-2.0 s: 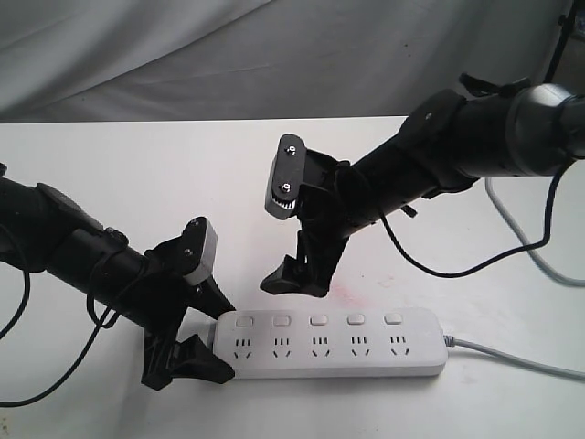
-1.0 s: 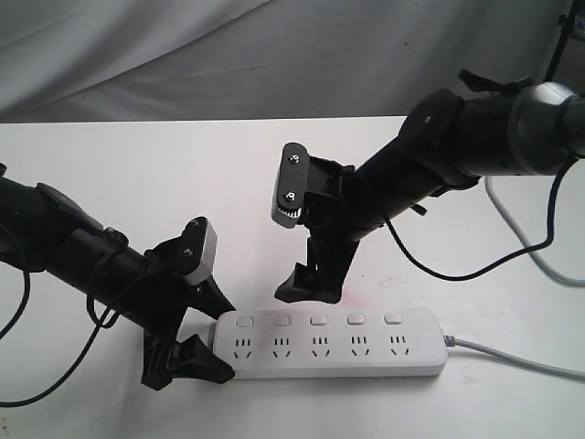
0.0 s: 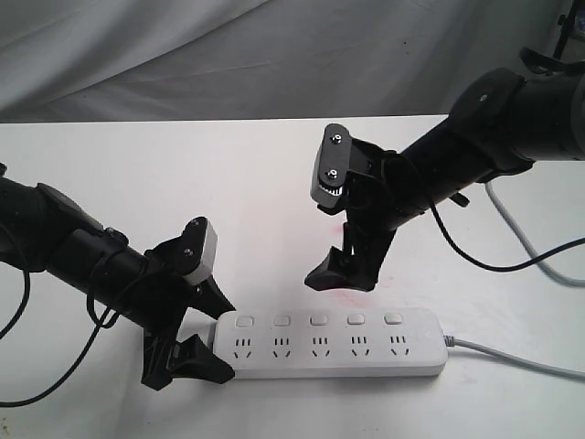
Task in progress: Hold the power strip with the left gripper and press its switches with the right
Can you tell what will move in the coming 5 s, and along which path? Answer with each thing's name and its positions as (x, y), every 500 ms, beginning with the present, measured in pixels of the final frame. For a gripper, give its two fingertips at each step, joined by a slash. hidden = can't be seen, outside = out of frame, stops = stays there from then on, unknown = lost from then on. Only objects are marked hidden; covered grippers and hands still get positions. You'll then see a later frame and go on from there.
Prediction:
robot's right gripper: (303, 285)/(316, 215) (304, 297)/(316, 229) (309, 310)/(320, 243) (308, 323)/(319, 257) (309, 322)/(322, 257) (306, 319)/(321, 255) (303, 284)/(318, 216) (304, 285)/(319, 216) (324, 290)/(336, 223) (341, 285)/(354, 218) (339, 285)/(354, 218)

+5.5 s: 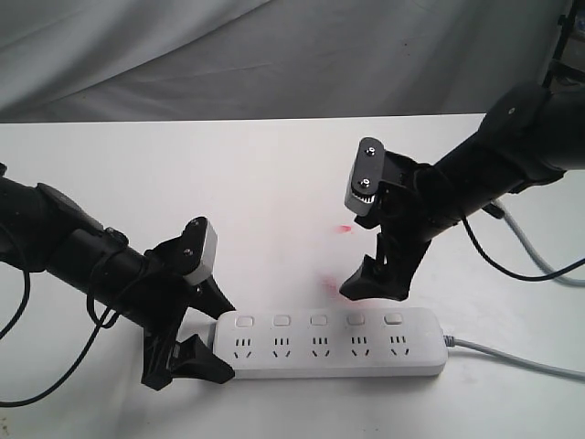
robot's right gripper: (339, 294)/(353, 228) (339, 310)/(353, 246) (338, 319)/(352, 256) (344, 322)/(362, 262) (349, 319)/(367, 259) (339, 274)/(360, 209) (337, 273)/(357, 208) (348, 282)/(367, 217) (384, 263)/(404, 201) (388, 283)/(412, 221) (384, 305)/(407, 246)

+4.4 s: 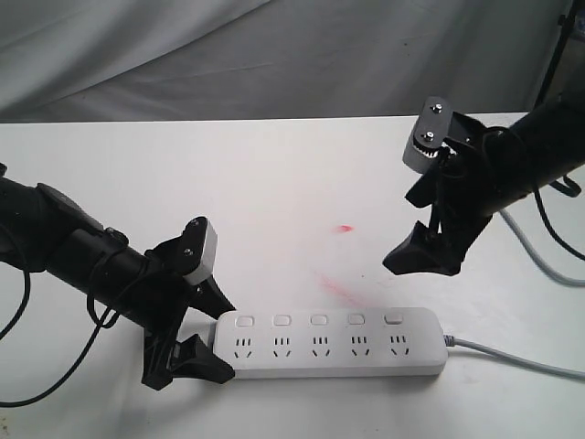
robot's right gripper: (383, 272)/(404, 210) (384, 305)/(408, 246) (383, 315)/(406, 257) (384, 320)/(408, 262) (386, 322)/(412, 264) (379, 324)/(407, 269) (383, 297)/(412, 237) (378, 283)/(411, 224) (377, 273)/(414, 218) (366, 269)/(395, 232) (372, 195)/(374, 193)

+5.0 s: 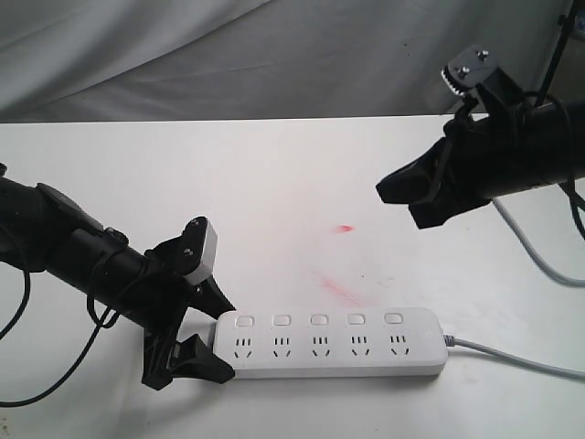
robot's right gripper: (372, 195)/(374, 193) (378, 133)/(378, 133) (400, 81)/(400, 81) (402, 77)/(402, 77) (461, 5)/(461, 5) outside outside outside outside outside outside

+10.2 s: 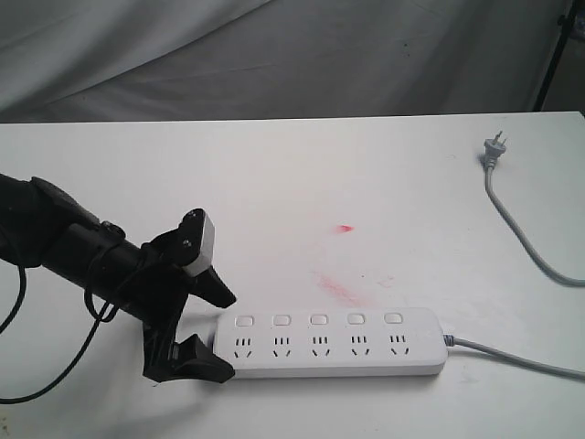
robot's left gripper: (239, 312)/(236, 380) (235, 249)/(238, 322) (212, 186)/(222, 218) (195, 155)/(195, 156) (194, 154)/(194, 154) (54, 3)/(54, 4) outside stops

